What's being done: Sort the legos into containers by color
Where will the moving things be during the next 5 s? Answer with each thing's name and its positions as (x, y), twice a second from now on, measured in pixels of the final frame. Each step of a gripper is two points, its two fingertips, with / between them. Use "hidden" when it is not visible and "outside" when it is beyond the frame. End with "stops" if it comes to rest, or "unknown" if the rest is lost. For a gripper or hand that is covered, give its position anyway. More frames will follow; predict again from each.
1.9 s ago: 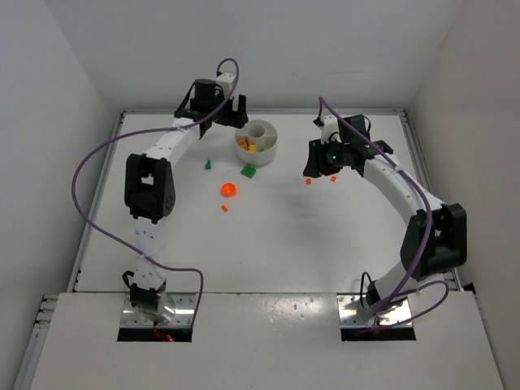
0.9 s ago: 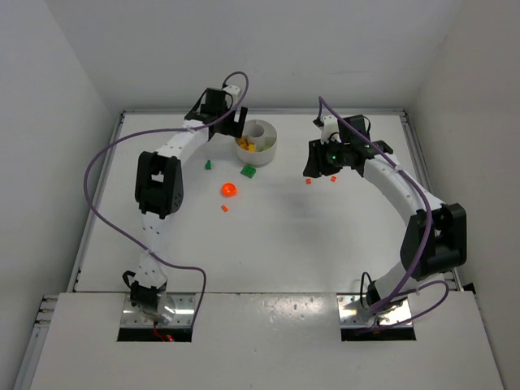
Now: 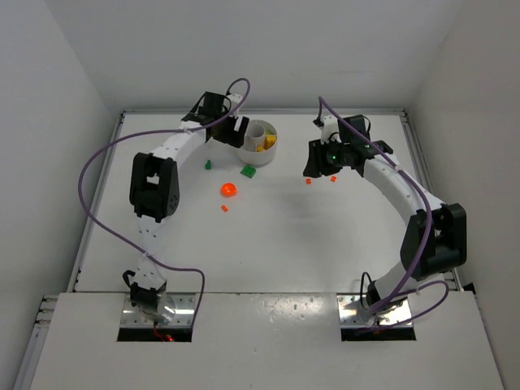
robot's left gripper: (223, 135)/(243, 143) (227, 141)/(245, 150) (229, 134)/(244, 141) (208, 129)/(226, 134) (193, 130)/(213, 134) (192, 134)/(211, 137) stops
robot's right gripper: (305, 173)/(313, 171) (305, 173)/(313, 171) (298, 179)/(305, 177) (270, 158)/(278, 157) (243, 153)/(254, 152) (240, 145)/(255, 143) (237, 150)/(253, 147) (243, 149)/(261, 145) (247, 148)/(266, 144) (248, 147)/(268, 144) (251, 141)/(272, 138)

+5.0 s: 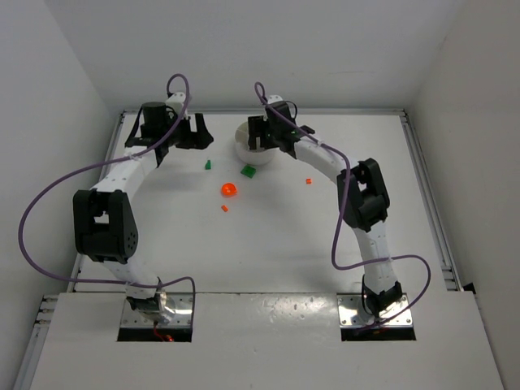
robot's left gripper: (192, 136)/(212, 138) (190, 135)/(212, 138) (187, 141)/(210, 144) (208, 132)/(233, 138) (222, 139)/(246, 147) (225, 140)/(248, 148) (229, 141)/(253, 149) (226, 134)/(250, 142) (202, 112)/(229, 119) (193, 149)/(215, 158) (199, 151)/(219, 161)
robot's right gripper: (251, 142)/(272, 139) (257, 135)/(278, 132) (269, 129)/(292, 125) (271, 145)/(293, 140) (273, 148)/(296, 144) (276, 146)/(299, 142) (278, 146)/(300, 142) (281, 147)/(303, 144) (307, 159)/(322, 156) (329, 177)/(338, 171) (330, 180)/(338, 174)

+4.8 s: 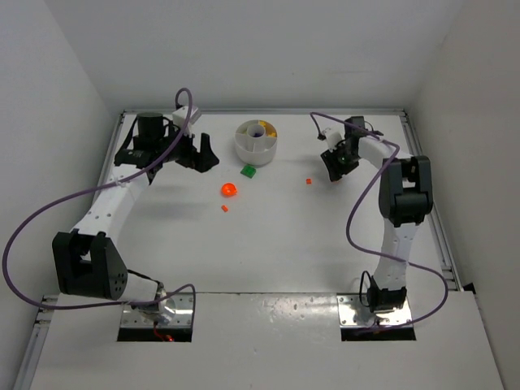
tiny orange square lego: (333, 179) hidden hidden hidden hidden hidden (258, 149) hidden hidden hidden hidden
robot's right gripper: (331, 180)/(340, 174) (331, 180)/(337, 175) (333, 179)/(335, 178) (290, 152)/(292, 150) (267, 135)/(269, 134) (258, 138)/(262, 137) (267, 154)/(275, 150) (296, 185)/(301, 178) (304, 186)/(307, 177) (308, 186)/(310, 178) (308, 183)/(309, 180)

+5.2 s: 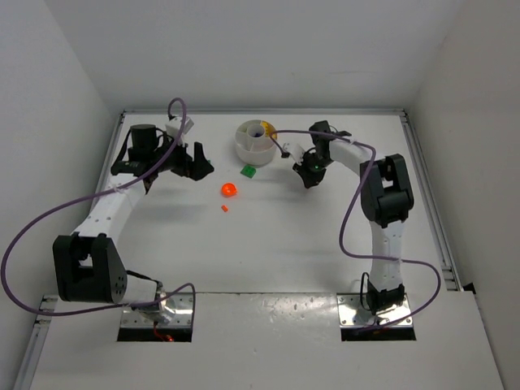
round orange lego: (228, 190) (228, 190) (228, 190) (228, 190) (228, 190) (228, 190) (229, 190) (230, 191) (228, 189) (252, 159) hidden
robot's left gripper: (193, 159)/(213, 168) (187, 161)/(209, 168) (181, 161)/(204, 167) (181, 161)/(203, 167) (189, 171)/(211, 179) (210, 177)/(229, 189) (221, 182)/(232, 189) (226, 186)/(233, 190) (225, 186)/(225, 186) (246, 151)/(246, 151) (252, 141)/(252, 141)
robot's right gripper: (306, 186)/(307, 184) (275, 143)/(277, 141) (257, 143)/(260, 142) (259, 146)/(263, 143) (264, 151)/(273, 146) (283, 147)/(295, 139) (286, 152)/(298, 144) (288, 152)/(300, 144) (290, 151)/(302, 143) (294, 149)/(307, 141) (300, 147)/(314, 140)

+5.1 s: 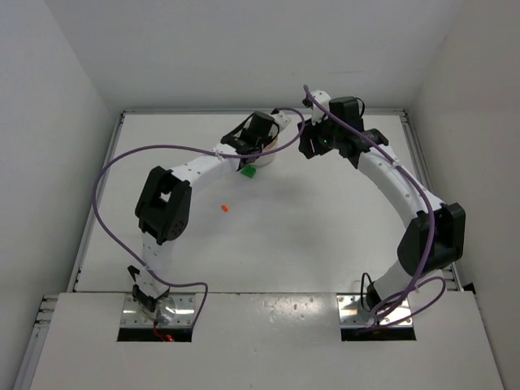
robot's left gripper: (251, 140)/(251, 140) (255, 137)/(255, 137) (254, 134)/(261, 142) (242, 152)/(247, 157) (209, 201)/(212, 213) (224, 205)/(221, 215) (228, 206)/(223, 215) (230, 204)/(227, 211) (229, 208)/(228, 210) (251, 173)/(251, 175) (266, 129)/(267, 130)

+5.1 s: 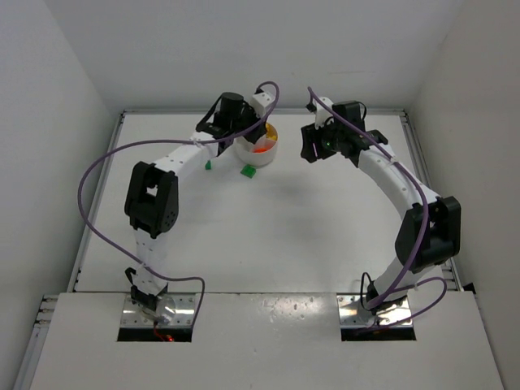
green square lego: (248, 171) (248, 171) (248, 171) (248, 171) (248, 171) (248, 171) (248, 171) hidden hidden hidden (239, 165)
robot's left gripper: (266, 130)/(267, 131) (268, 136)/(269, 137) (266, 136)/(271, 140) (253, 143)/(259, 148) (229, 177)/(250, 185) (240, 180)/(261, 189) (239, 172)/(260, 177) (241, 169)/(261, 174) (242, 174)/(253, 177) (230, 191)/(241, 194) (232, 156)/(242, 160)
robot's right gripper: (303, 154)/(315, 148) (303, 154)/(315, 148) (302, 154)/(315, 148) (297, 162)/(309, 156) (295, 163)/(307, 158) stops

